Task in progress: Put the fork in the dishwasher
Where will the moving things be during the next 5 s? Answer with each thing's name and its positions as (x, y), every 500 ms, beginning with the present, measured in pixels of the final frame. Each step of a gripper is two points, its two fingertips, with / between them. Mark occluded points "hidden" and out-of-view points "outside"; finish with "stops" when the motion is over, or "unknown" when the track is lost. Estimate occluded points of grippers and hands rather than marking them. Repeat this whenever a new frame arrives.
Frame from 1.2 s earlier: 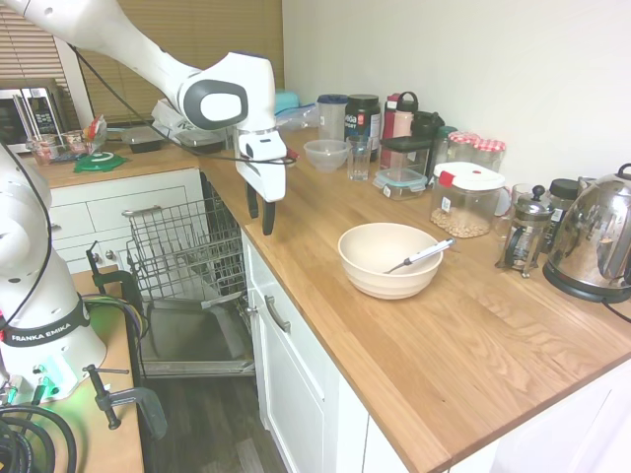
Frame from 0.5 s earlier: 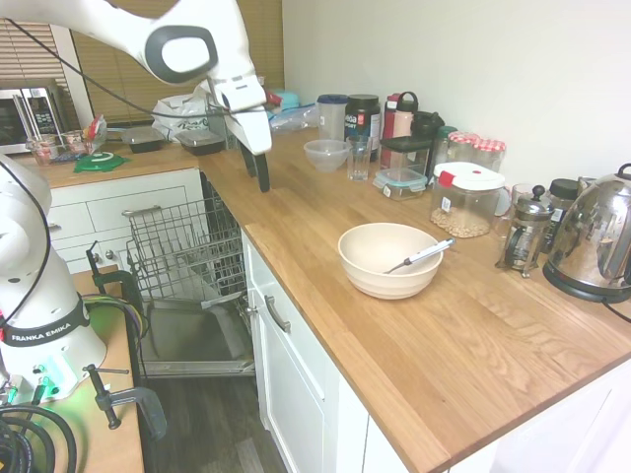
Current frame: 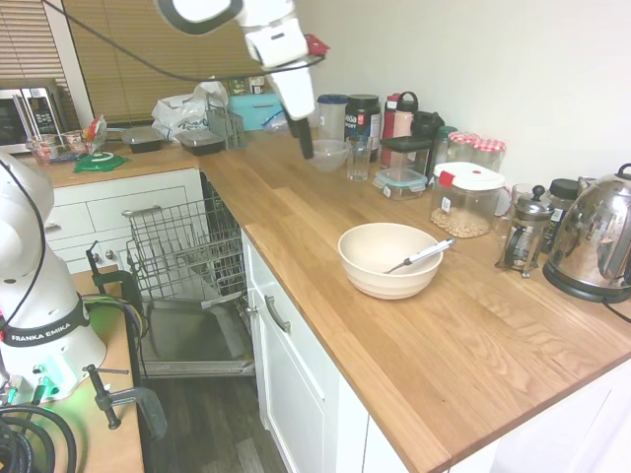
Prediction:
white-handled fork: (414, 259) (414, 259) (414, 259) (414, 259) (414, 259) (410, 255) (395, 233) (336, 183) (272, 159) (228, 170) (190, 185)
gripper: (306, 156)/(296, 137) (389, 204)/(378, 178) (403, 260)/(395, 232) (417, 270)/(409, 243) (425, 274)/(420, 256) (416, 260)/(415, 253) (402, 246)/(402, 246) (364, 169)/(364, 168) (266, 139)/(267, 139) (222, 158)/(223, 158) (198, 178)/(198, 178)

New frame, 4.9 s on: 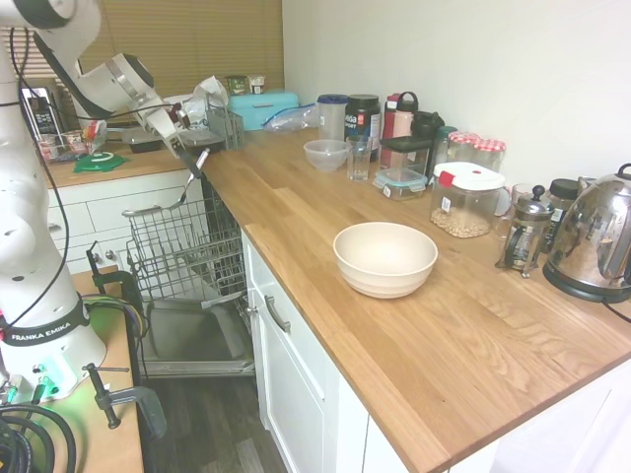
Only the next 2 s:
white-handled fork: (190, 179) (189, 219) (189, 236) (191, 248) (191, 255)
gripper: (199, 173)/(199, 173) (197, 209)/(197, 209) (197, 213)/(197, 214) (197, 206)/(198, 208) (173, 160)/(174, 164)

